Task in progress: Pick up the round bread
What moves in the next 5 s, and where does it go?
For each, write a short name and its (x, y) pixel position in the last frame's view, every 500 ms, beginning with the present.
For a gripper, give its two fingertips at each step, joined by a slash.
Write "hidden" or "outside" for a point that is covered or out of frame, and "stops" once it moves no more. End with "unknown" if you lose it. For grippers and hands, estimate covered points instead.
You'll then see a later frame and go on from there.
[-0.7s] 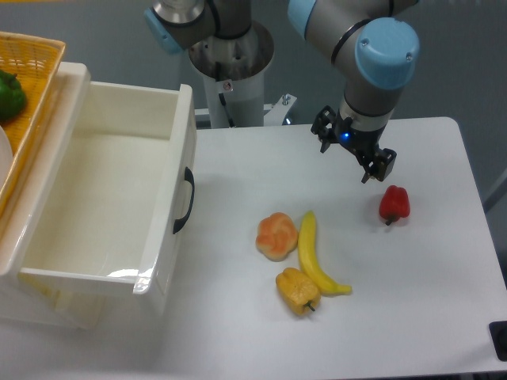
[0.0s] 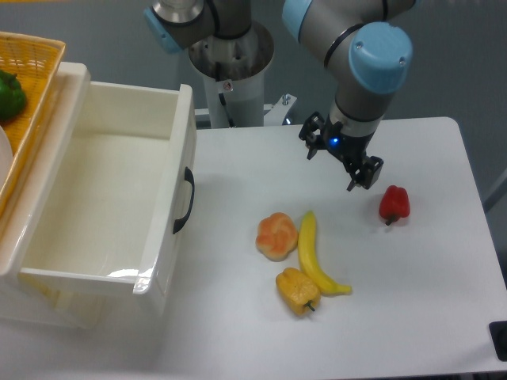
gripper: (351, 185)/(314, 157) (321, 201)/(288, 172) (291, 224)/(260, 195) (283, 234)/(255, 205) (283, 236)/(255, 207) (284, 244)/(256, 215) (283, 247)/(256, 218) (283, 248)/(256, 220) (278, 241)/(268, 231) (275, 238)/(273, 236) (279, 240)/(279, 240)

